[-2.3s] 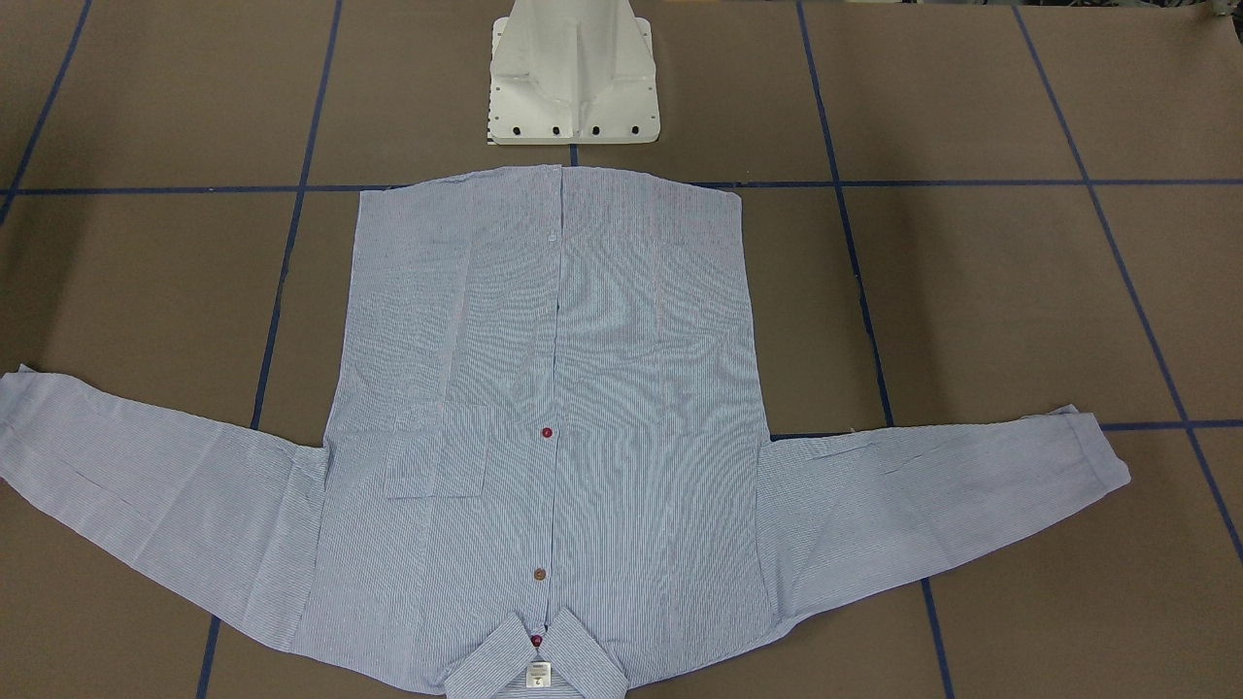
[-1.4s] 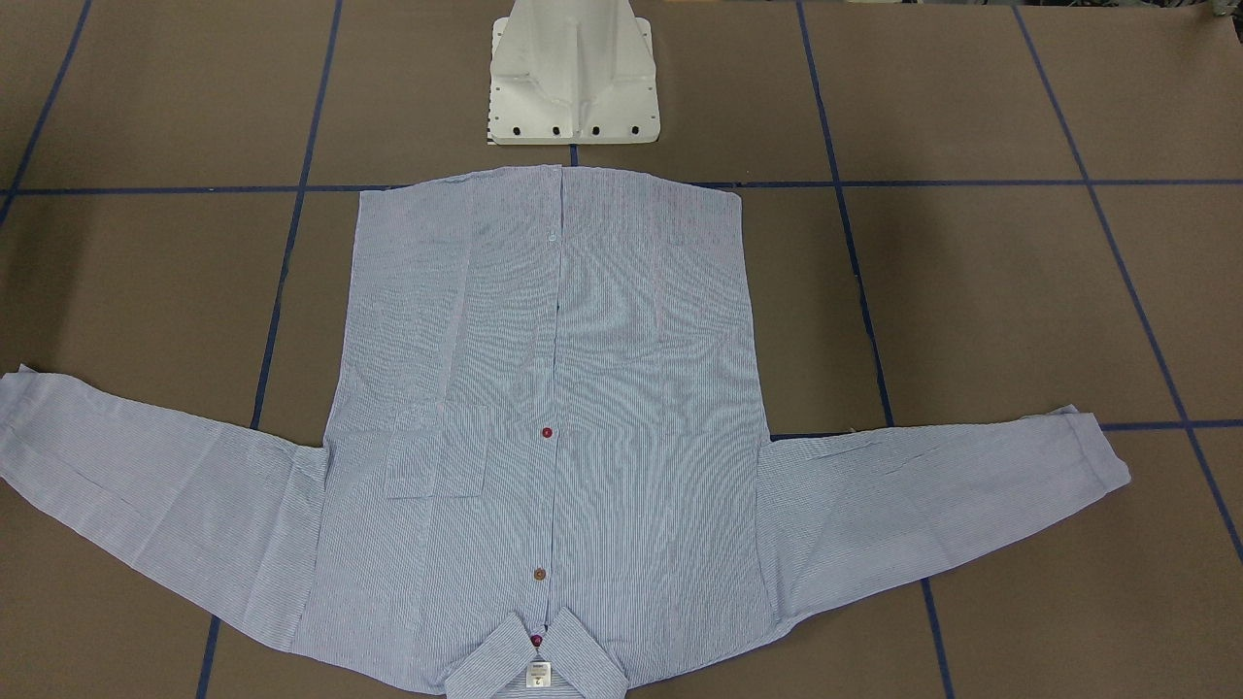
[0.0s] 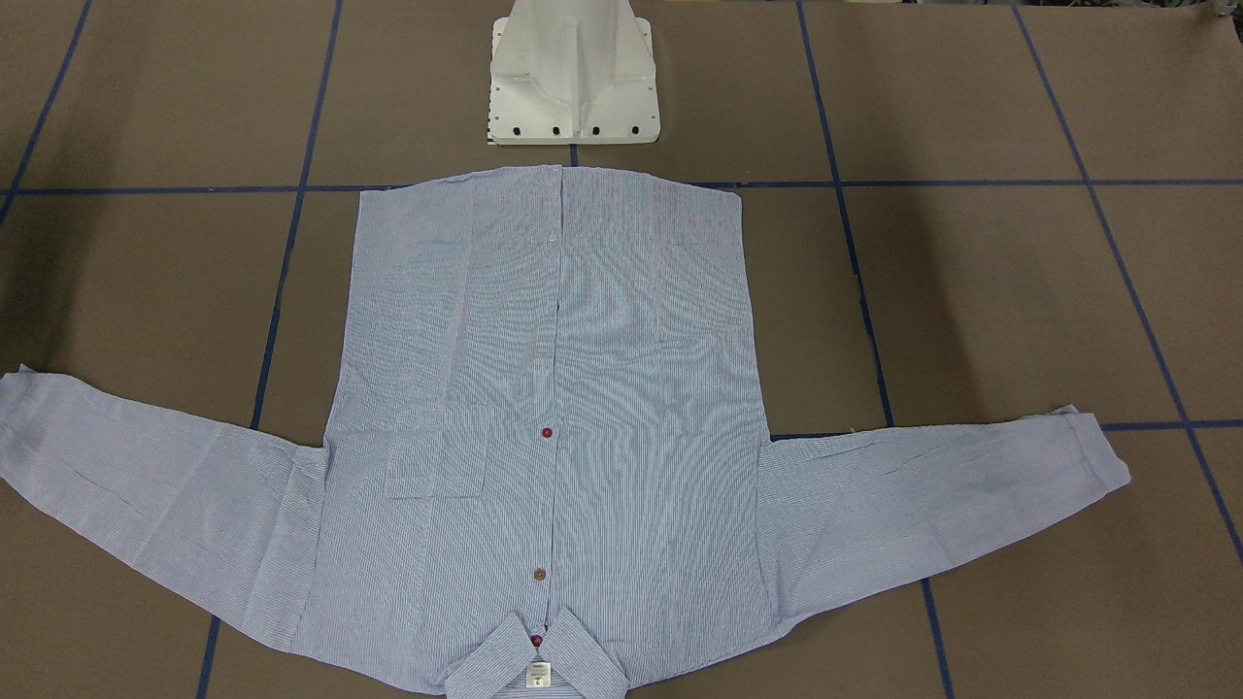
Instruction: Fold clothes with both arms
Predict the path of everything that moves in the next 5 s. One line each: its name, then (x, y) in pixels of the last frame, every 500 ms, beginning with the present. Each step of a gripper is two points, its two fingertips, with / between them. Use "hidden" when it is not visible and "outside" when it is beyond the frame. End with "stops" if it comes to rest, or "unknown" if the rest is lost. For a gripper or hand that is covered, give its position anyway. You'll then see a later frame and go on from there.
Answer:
light blue striped shirt: (550, 450) (550, 450) (550, 450) (550, 450) (550, 450) (550, 450) (551, 450) (551, 450) (573, 449) (589, 448) (592, 447)
robot's right gripper: outside (27, 390)/outside (28, 390)/outside (26, 397)/outside (8, 408)/outside outside outside (60, 406)/(59, 407) (196, 401)/(194, 403) (370, 449)/(368, 450) (453, 479)/(452, 481)

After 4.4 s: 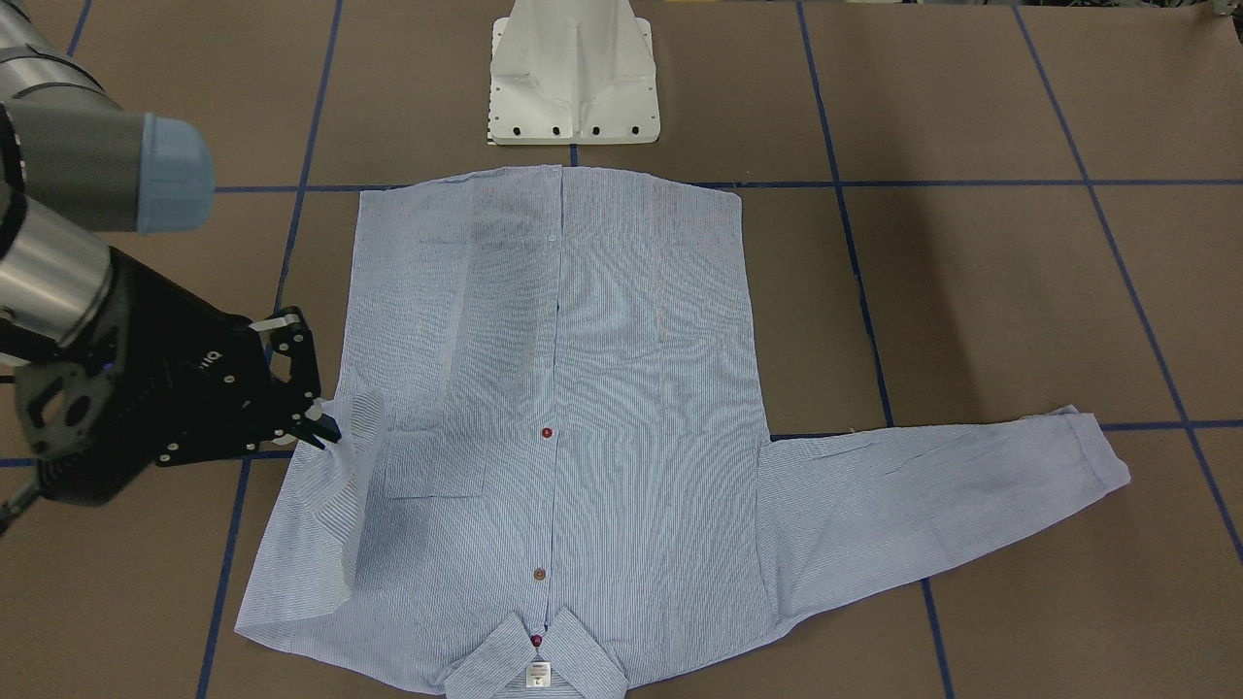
robot's left gripper: outside outside outside outside outside outside outside outside (1200, 374)/(1131, 373) (1175, 431)/(1107, 436) (1144, 446)/(1084, 450)
robot's right gripper: (329, 433)/(327, 434) (440, 475)/(438, 477) (483, 477)/(481, 479) (553, 484)/(552, 485) (614, 516)/(613, 517) (654, 511)/(651, 513) (701, 483)/(664, 507) (723, 444)/(648, 476) (603, 414)/(512, 432) (442, 375)/(343, 394) (376, 359)/(275, 380)

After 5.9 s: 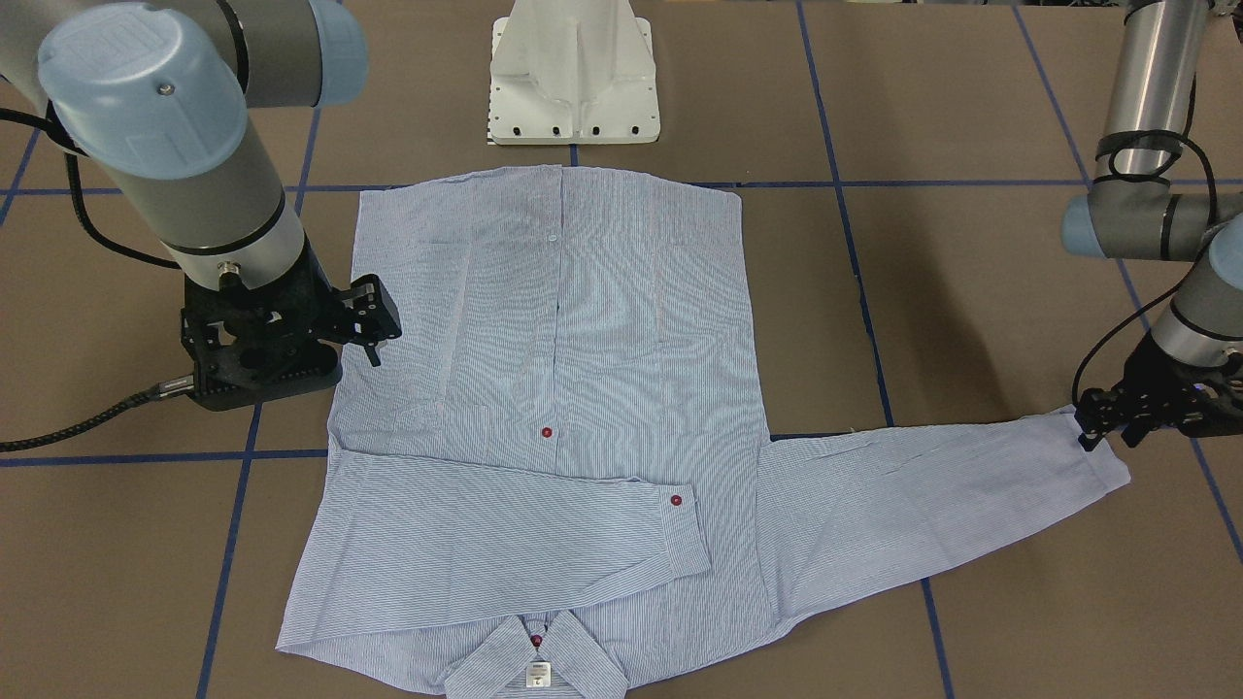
light blue striped shirt: (596, 445) (596, 445) (596, 445) (597, 445) (598, 445) (600, 445) (597, 444) (587, 442) (558, 439) (550, 437) (548, 435)
robot's left gripper: (1125, 444)/(1083, 447) (1117, 444)/(1077, 446) (1102, 444)/(1073, 445) (1094, 445)/(1073, 446) (1079, 445)/(1078, 445) (1103, 440)/(1102, 440) (1106, 425)/(1104, 425) (971, 412)/(969, 412) (695, 409)/(693, 409) (601, 438)/(599, 439) (572, 431)/(570, 432)
robot's right gripper: (373, 359)/(272, 380) (372, 360)/(271, 381) (368, 361)/(267, 382) (366, 361)/(266, 382) (364, 361)/(263, 382) (296, 346)/(193, 362) (158, 325)/(55, 334) (22, 300)/outside (13, 298)/outside (11, 306)/outside (10, 309)/outside

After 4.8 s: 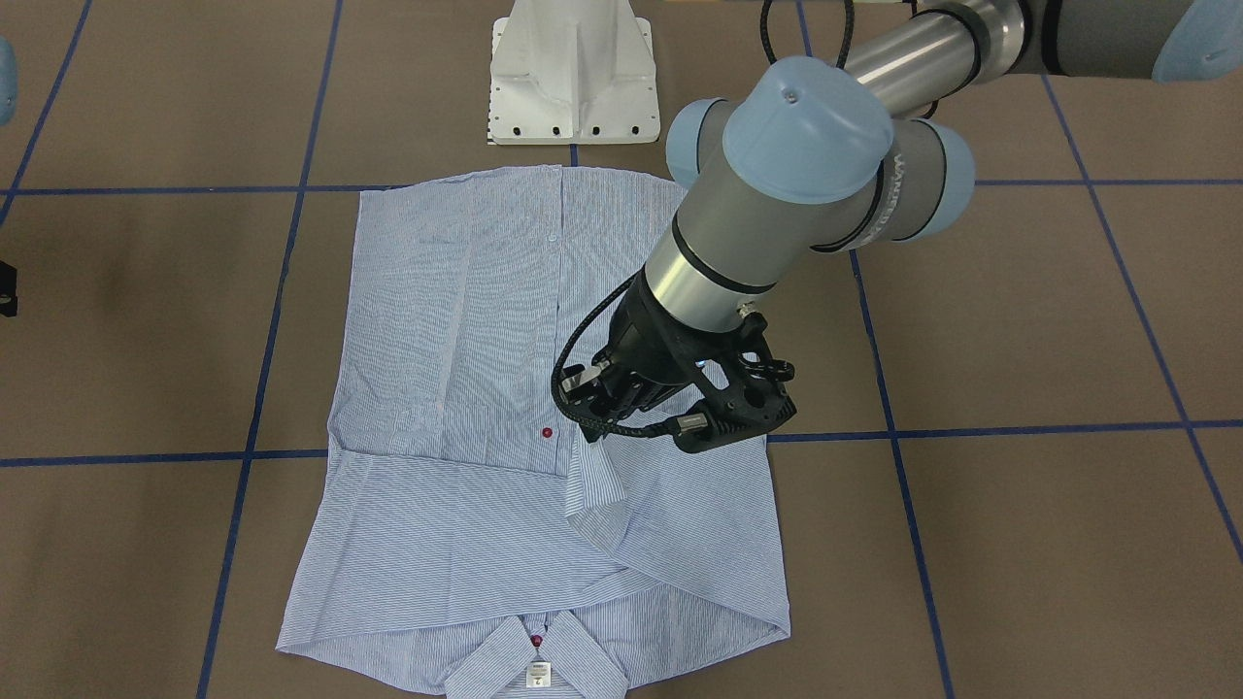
robot's left gripper: (590, 433)/(589, 433) (538, 427)/(537, 428) (495, 399)/(493, 399) (476, 408)/(473, 409) (475, 381)/(409, 377) (529, 369)/(458, 368) (641, 325)/(570, 322) (675, 311)/(604, 308) stops
robot's right gripper: (10, 308)/outside (10, 309)/outside (14, 311)/outside (18, 313)/outside (30, 314)/outside (98, 317)/(9, 332) (244, 298)/(171, 305) (353, 233)/(288, 238) (392, 196)/(331, 202) (391, 185)/(336, 191) (391, 189)/(342, 194)

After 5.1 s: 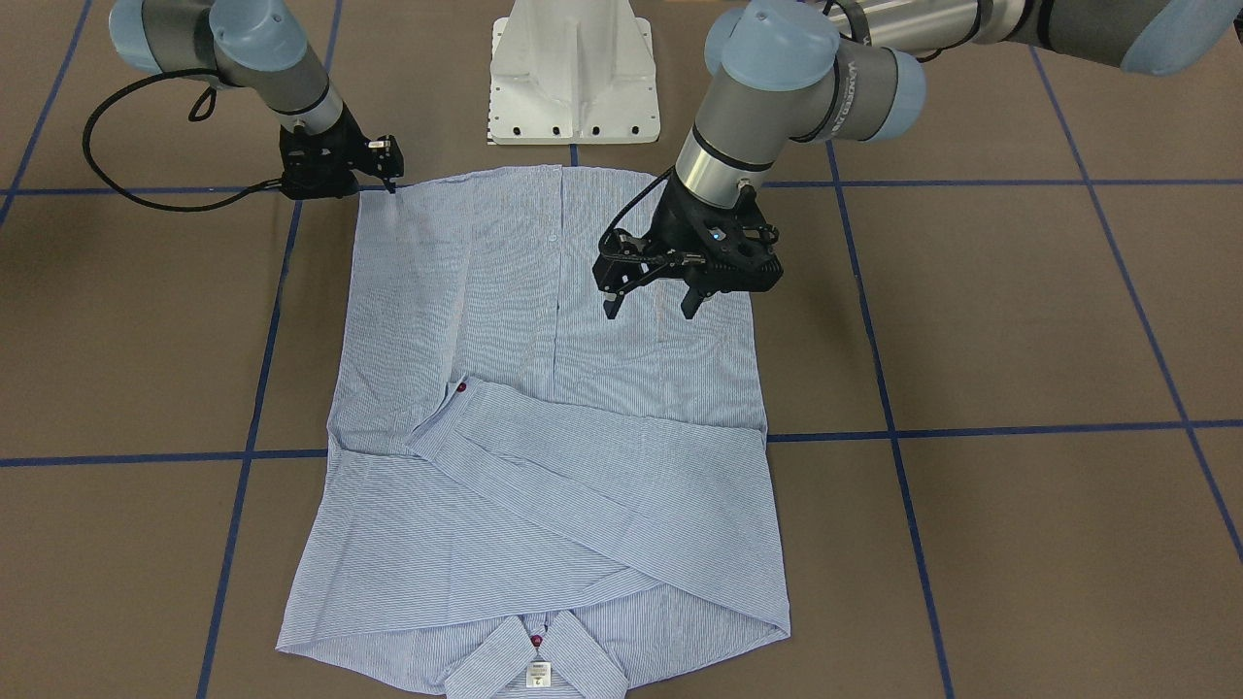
robot's left gripper: (682, 315)/(610, 314) (684, 317)/(613, 316) (689, 319)/(618, 319) (690, 320)/(619, 319) (691, 320)/(620, 320) (692, 320)/(621, 320) (696, 322)/(625, 323) (712, 316)/(642, 318) (758, 255)/(697, 256) (760, 224)/(710, 227) (745, 207)/(707, 210)
robot's right gripper: (391, 190)/(343, 194) (389, 194)/(346, 198) (391, 194)/(356, 198) (385, 196)/(351, 199) (381, 197)/(354, 199) (376, 197)/(360, 199) (370, 195)/(370, 195) (376, 189)/(375, 189) (383, 184)/(382, 184) stops

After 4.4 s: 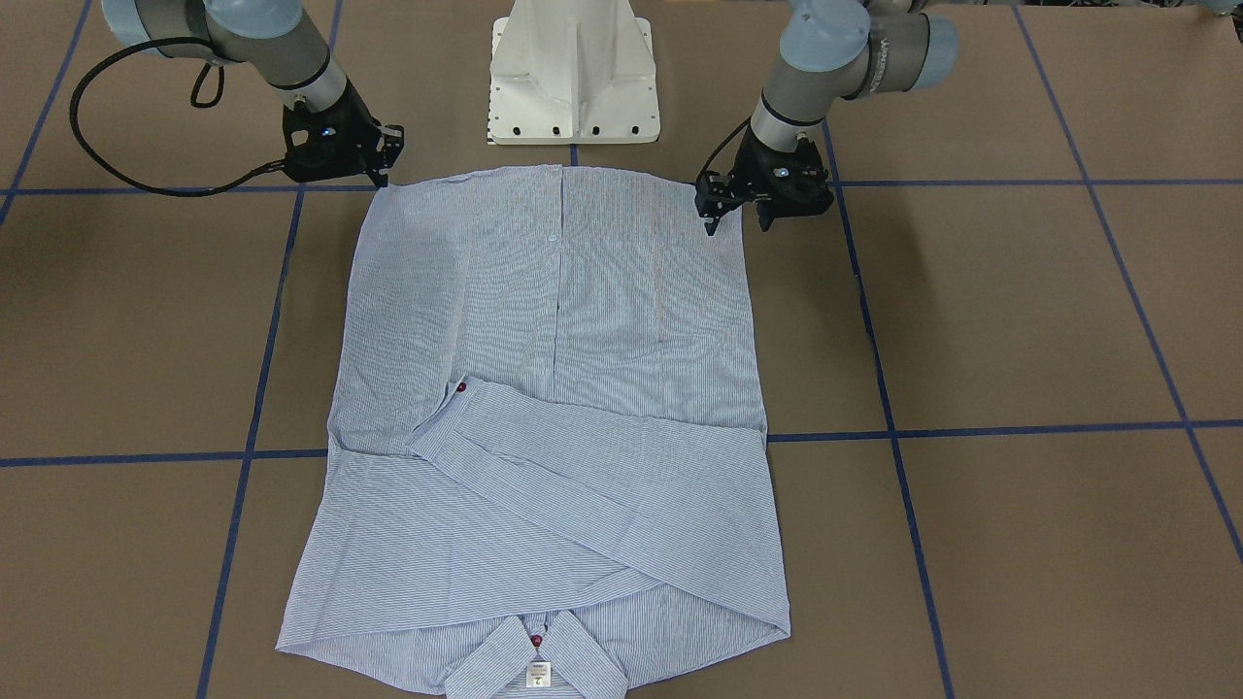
light blue striped shirt: (548, 435) (548, 435) (548, 435) (548, 435) (548, 435) (548, 435) (548, 435) (548, 434) (548, 429) (554, 392) (557, 371)
robot's left gripper: (761, 229)/(708, 233) (751, 210)/(708, 214) (741, 205)/(714, 208) (751, 206)/(726, 209) (746, 203)/(724, 206) (746, 204)/(725, 206) (746, 203)/(725, 206) (735, 204)/(733, 204) (731, 194)/(730, 194) (730, 147)/(728, 147) (726, 85)/(725, 85)
robot's right gripper: (384, 184)/(383, 184) (385, 180)/(384, 180) (383, 180)/(383, 180) (383, 179)/(382, 179) (379, 180)/(378, 180) (378, 180)/(377, 180) (378, 180)/(377, 180) (377, 180)/(376, 180) (374, 177)/(373, 177) (370, 140)/(370, 140) (374, 91)/(373, 91)

